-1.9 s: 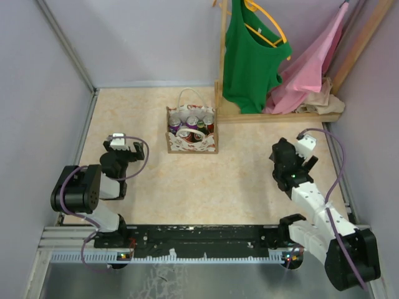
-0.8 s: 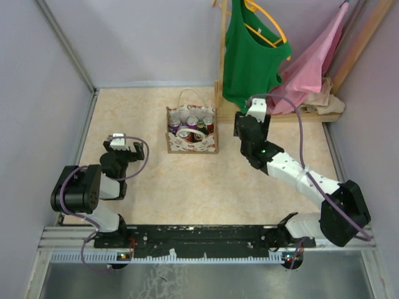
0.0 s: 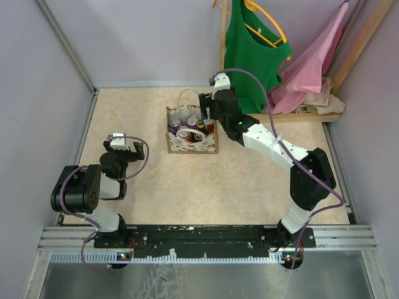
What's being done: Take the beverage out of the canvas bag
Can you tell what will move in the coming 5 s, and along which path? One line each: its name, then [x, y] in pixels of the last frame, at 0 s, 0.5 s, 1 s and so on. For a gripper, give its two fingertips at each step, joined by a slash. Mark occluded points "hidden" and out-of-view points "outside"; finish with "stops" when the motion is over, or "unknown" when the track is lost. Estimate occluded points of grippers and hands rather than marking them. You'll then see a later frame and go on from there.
green glass bottle: [200, 133] [200, 133] [200, 133] [200, 133] [199, 133] [198, 131] hidden hidden [252, 128] [257, 130] [260, 129]
robot's right gripper: [202, 107]/[220, 103] [189, 120]/[206, 112] [192, 124]/[207, 118] [195, 124]/[200, 122] [194, 124]/[199, 121] [192, 116]/[197, 113] [205, 80]/[212, 78] [259, 74]/[266, 75] [249, 106]/[255, 106] [260, 110]/[265, 111] [262, 111]/[268, 112]

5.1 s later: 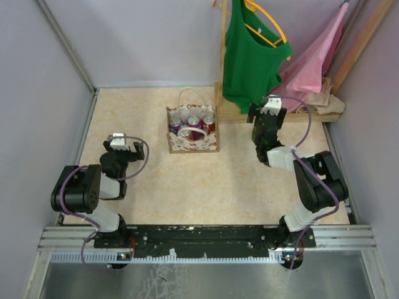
robot's right gripper: [256, 109]/[274, 111] [254, 106]/[276, 110] [237, 88]/[239, 88] [200, 95]/[200, 95] [180, 120]/[191, 116] [176, 131]/[192, 124] [177, 134]/[194, 129] [178, 136]/[193, 132] [178, 136]/[191, 132] [180, 132]/[193, 126] [184, 102]/[199, 97]

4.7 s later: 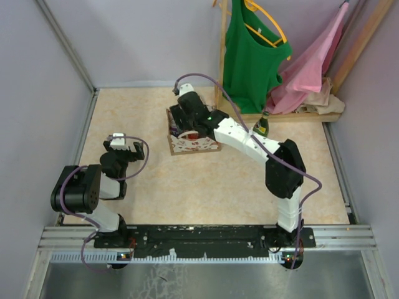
red soda can: [190, 128] hidden hidden [235, 128] stops
robot's right gripper: [179, 123]/[192, 117] [202, 82]/[219, 79] [233, 97]/[249, 96] [230, 117]/[244, 117] [227, 124]/[241, 124] [227, 123]/[243, 123] [226, 101]/[243, 101] [199, 93]/[210, 89] [195, 116]/[206, 110] [198, 121]/[212, 114] [199, 120]/[214, 111]

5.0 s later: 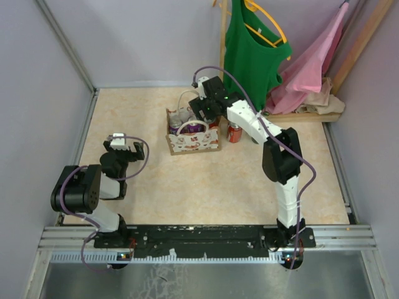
red soda can: [211, 125] [211, 125] [211, 125] [211, 125] [210, 125] [205, 125] [207, 125] [211, 119] hidden hidden [259, 149]
robot's right gripper: [199, 120]/[214, 112] [201, 121]/[215, 113] [203, 125]/[216, 117] [202, 125]/[213, 118] [200, 124]/[211, 117] [198, 122]/[209, 115] [203, 124]/[214, 117] [203, 114]/[216, 108] [229, 90]/[246, 87] [254, 125]/[270, 126] [259, 139]/[274, 141]

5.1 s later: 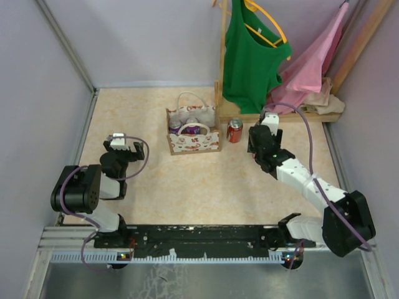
purple soda can: [193, 128] [193, 128] [193, 128] [193, 128] [193, 128] [193, 128] hidden hidden hidden [195, 115] hidden
robot's right gripper: [256, 142]/[271, 143] [254, 143]/[268, 145] [253, 133]/[275, 137] [234, 92]/[243, 92] [194, 107]/[210, 103] [187, 125]/[206, 118] [186, 130]/[205, 122] [188, 130]/[201, 124] [189, 129]/[201, 124] [189, 116]/[202, 111] [202, 85]/[219, 81]

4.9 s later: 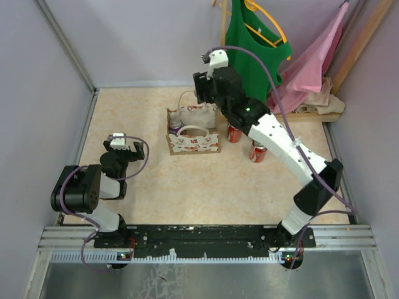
purple soda can: hidden hidden [240, 141] [236, 147] stops
robot's right gripper: [198, 87]/[215, 82] [230, 101]/[247, 99] [234, 138]/[249, 136] [230, 144]/[245, 142] [229, 148]/[243, 146] [227, 144]/[247, 142] [222, 96]/[244, 95] [192, 105]/[203, 102] [177, 117]/[194, 111] [173, 128]/[191, 120] [170, 131]/[187, 122]

